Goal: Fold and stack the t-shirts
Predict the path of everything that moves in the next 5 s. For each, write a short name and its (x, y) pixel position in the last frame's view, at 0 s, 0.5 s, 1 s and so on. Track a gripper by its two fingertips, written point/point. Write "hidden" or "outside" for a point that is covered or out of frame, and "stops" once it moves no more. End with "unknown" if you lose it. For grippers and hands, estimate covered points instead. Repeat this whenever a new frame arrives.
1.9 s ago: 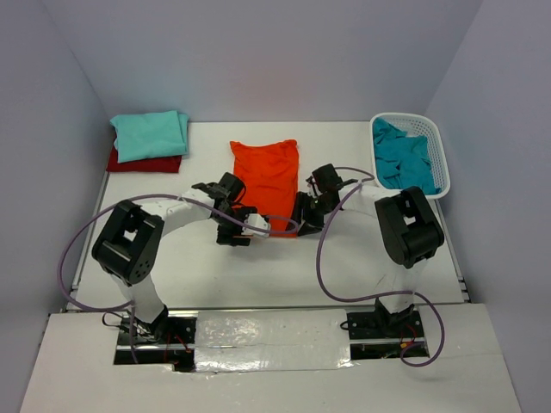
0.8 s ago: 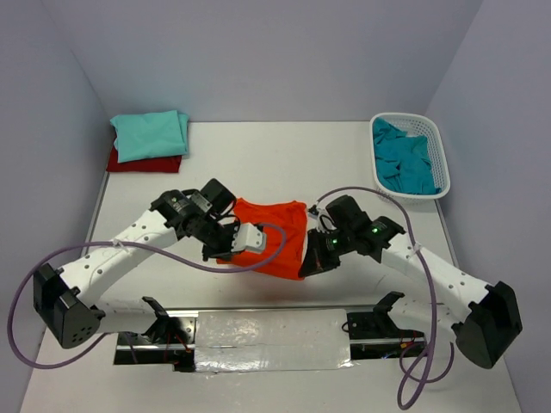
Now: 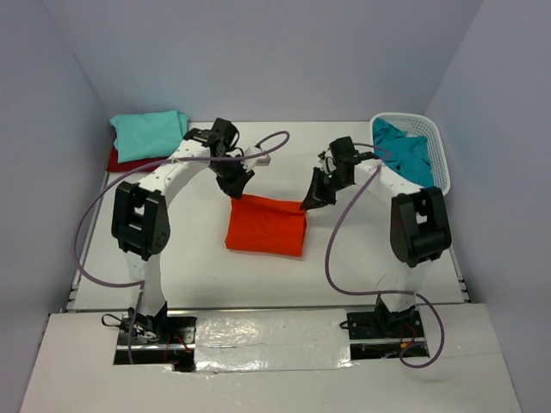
orange t-shirt: (267, 225) (268, 224) (268, 224) (268, 223) (268, 222) (268, 218) (267, 215) (266, 213) (266, 213) (251, 190) (225, 162)
robot's left gripper: (238, 195)/(239, 198) (218, 154)/(224, 157) (243, 185)/(252, 192) (238, 187)/(249, 193) (243, 192)/(243, 192) (235, 191)/(235, 191) (215, 158)/(236, 166) (219, 217)/(239, 218) (240, 221)/(248, 218) (234, 200)/(234, 200) (201, 143)/(201, 143)
robot's right gripper: (302, 209)/(302, 209) (312, 179)/(321, 183) (294, 211)/(300, 213) (297, 205)/(308, 207) (304, 201)/(304, 201) (299, 196)/(299, 196) (299, 181)/(317, 183) (293, 219)/(309, 224) (288, 220)/(301, 225) (298, 215)/(313, 220) (305, 208)/(322, 211)

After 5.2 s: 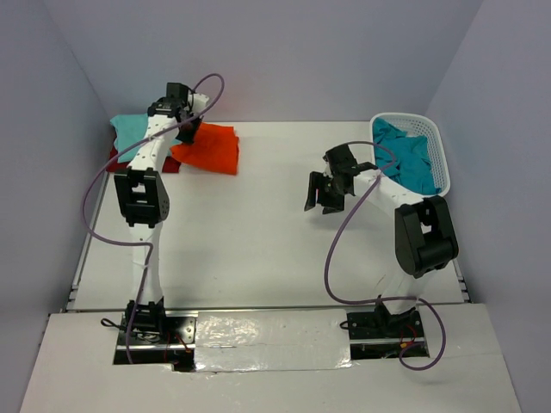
orange t-shirt: (209, 149) (175, 126) (143, 125) (146, 132) (146, 133) (145, 133) (145, 134) (145, 134) (145, 134) (148, 135) (155, 136)
robot's left gripper: (190, 142)/(190, 142) (154, 111)/(154, 111) (120, 123)/(120, 123) (122, 134)/(138, 133) (84, 126)/(112, 126) (154, 106)/(175, 112) (152, 123)/(168, 126) (168, 128)/(171, 129) (168, 133)/(172, 135) (178, 131)/(178, 131) (173, 126)/(192, 133)
robot's right gripper: (306, 209)/(323, 212) (309, 212)/(326, 214) (310, 213)/(327, 215) (311, 210)/(328, 212) (310, 200)/(328, 202) (311, 180)/(330, 182) (313, 188)/(331, 190) stops

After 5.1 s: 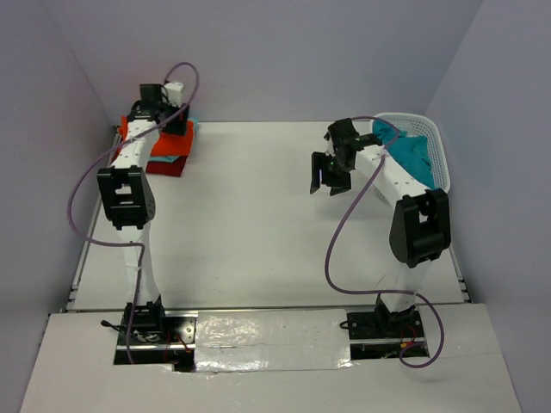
teal t-shirt: (402, 160) (402, 160) (402, 160) (402, 160) (402, 160) (402, 160) (402, 132) (368, 132) (294, 174) (237, 205) (234, 207)
robot's left gripper: (170, 126)/(185, 130) (128, 128)/(132, 126) (108, 142)/(118, 141) (98, 134)/(113, 134) (127, 119)/(144, 123) (133, 145)/(150, 147) (125, 137)/(144, 141) (126, 139)/(146, 143) (147, 148)/(164, 155) (169, 221)/(185, 231) (86, 176)/(108, 173)
robot's right gripper: (312, 192)/(330, 194) (312, 187)/(330, 189) (313, 188)/(331, 191) (316, 180)/(335, 182) (388, 148)/(408, 157) (397, 162)/(397, 162) (441, 93)/(441, 93) (348, 109)/(349, 109) (279, 178)/(302, 181) (254, 218)/(267, 213) (183, 256)/(197, 238)

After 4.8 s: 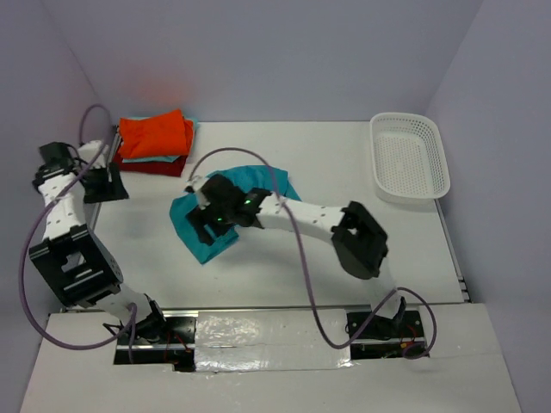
teal t-shirt: (231, 206) (238, 207) (216, 213) (234, 250) (256, 257) (261, 258) (264, 254) (270, 246) (288, 231) (296, 226) (285, 202)
robot's left gripper: (112, 198)/(130, 196) (82, 177)/(103, 173) (80, 169)/(100, 165) (135, 106)/(154, 111) (177, 177)/(191, 188) (115, 206)/(132, 203) (109, 205)/(126, 203) (167, 210)/(180, 220) (188, 217)/(200, 234) (212, 231)/(222, 247) (206, 202)/(206, 202)
robot's right gripper: (201, 240)/(216, 225) (200, 253)/(204, 248) (161, 203)/(161, 203) (278, 145)/(278, 145) (319, 200)/(344, 202) (198, 299)/(212, 274) (203, 311)/(203, 311) (249, 267)/(249, 267) (290, 197)/(290, 197) (299, 190)/(299, 190) (316, 174)/(316, 174)

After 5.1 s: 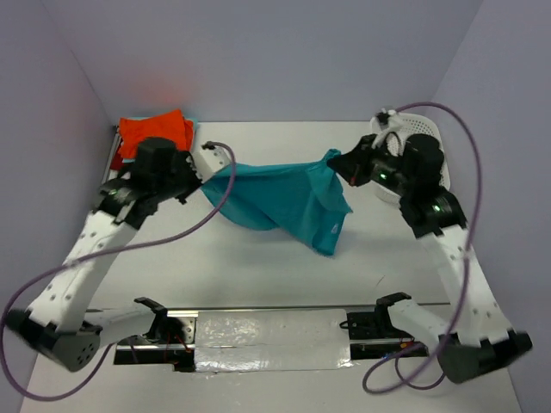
teal t-shirt: (282, 197) (268, 206) (274, 210) (268, 186) (267, 183) (268, 183) (275, 191) (274, 189) (269, 169) (270, 162) (271, 199)
robot's left gripper: (197, 178)/(197, 178) (179, 181)/(179, 181) (198, 145)/(211, 158) (180, 144)/(194, 152) (169, 183)/(179, 185) (167, 187)/(178, 188) (185, 203)/(202, 204) (187, 212)/(187, 212) (178, 149)/(178, 149) (165, 95)/(165, 95) (165, 228)/(165, 228)
robot's right gripper: (330, 160)/(330, 160) (360, 177)/(360, 177) (298, 110)/(313, 110) (329, 135)/(354, 141) (288, 245)/(307, 248) (299, 247)/(299, 247) (318, 255)/(321, 256) (315, 266)/(327, 271) (325, 189)/(325, 189) (364, 132)/(364, 132) (353, 249)/(353, 249)

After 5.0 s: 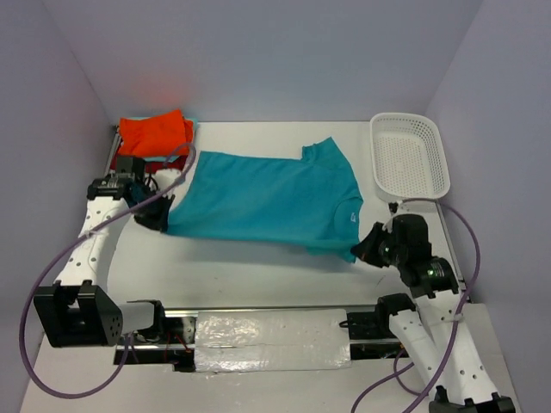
teal t-shirt: (271, 200) (263, 232) (259, 207) (262, 123) (259, 158) (263, 218) (263, 218) (261, 216) (261, 216) (259, 218) (251, 223)
robot's left gripper: (165, 228)/(165, 228) (159, 248)/(159, 248) (165, 186)/(165, 186) (154, 62)/(154, 62) (171, 175)/(171, 175) (166, 243)/(166, 243) (171, 223)/(171, 223) (154, 198)/(176, 205) (149, 224)/(164, 228) (165, 239)/(165, 239) (148, 254)/(148, 254)
robot's right gripper: (353, 250)/(353, 250) (342, 258)/(342, 258) (331, 186)/(331, 186) (370, 55)/(370, 55) (350, 193)/(350, 193) (339, 246)/(339, 246) (336, 236)/(336, 236) (331, 202)/(341, 203) (339, 227)/(352, 230) (336, 258)/(336, 258) (344, 255)/(344, 255)

